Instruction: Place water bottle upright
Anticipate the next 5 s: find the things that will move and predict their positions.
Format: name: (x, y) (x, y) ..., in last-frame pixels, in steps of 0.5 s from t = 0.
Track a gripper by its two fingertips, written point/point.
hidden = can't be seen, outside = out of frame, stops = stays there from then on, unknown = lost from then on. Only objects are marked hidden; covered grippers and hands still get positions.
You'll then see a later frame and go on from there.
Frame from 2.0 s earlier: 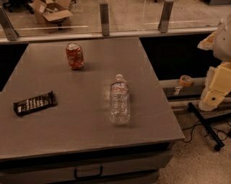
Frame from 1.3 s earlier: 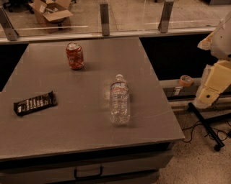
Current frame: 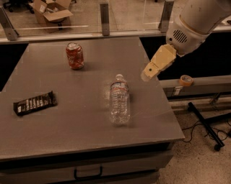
clear plastic water bottle: (120, 101) (120, 101) (120, 101) (120, 101) (120, 101) (120, 101) (120, 101) (121, 101) (121, 101) (113, 89) (104, 78)
robot gripper with yellow fingers: (144, 79)/(178, 54) (140, 80)/(175, 59) (128, 84)/(171, 69) (111, 87)/(164, 75) (102, 89)/(159, 79) (97, 90)/(154, 81) (92, 91)/(149, 84) (100, 96)/(140, 90) (109, 101)/(130, 96) (101, 88)/(119, 83) (94, 75)/(108, 70)

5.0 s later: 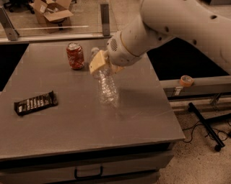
clear plastic water bottle: (104, 78) (95, 69) (92, 66) (87, 66) (82, 62) (81, 60) (83, 59) (85, 60) (89, 63) (92, 65) (95, 67)
robot gripper with yellow fingers: (94, 75)/(108, 70) (83, 64)/(97, 60) (79, 60)/(93, 56) (75, 60)/(88, 55) (70, 59)/(82, 51) (69, 60)/(83, 49) (71, 60)/(90, 48) (74, 61)/(93, 49) (78, 64)/(96, 52) (81, 66)/(99, 55) (84, 67)/(102, 57)

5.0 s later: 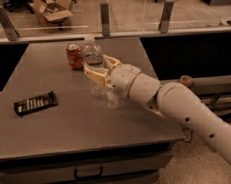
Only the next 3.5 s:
clear plastic water bottle: (95, 67) (95, 69) (95, 71) (97, 74) (100, 77) (100, 74) (98, 76) (102, 75)
robot gripper with yellow fingers: (84, 67)/(102, 57) (85, 69)/(103, 58) (84, 71)/(102, 59) (81, 80)/(111, 55) (79, 88)/(120, 50) (82, 88)/(123, 50) (87, 89)/(127, 51) (96, 89)/(138, 53)

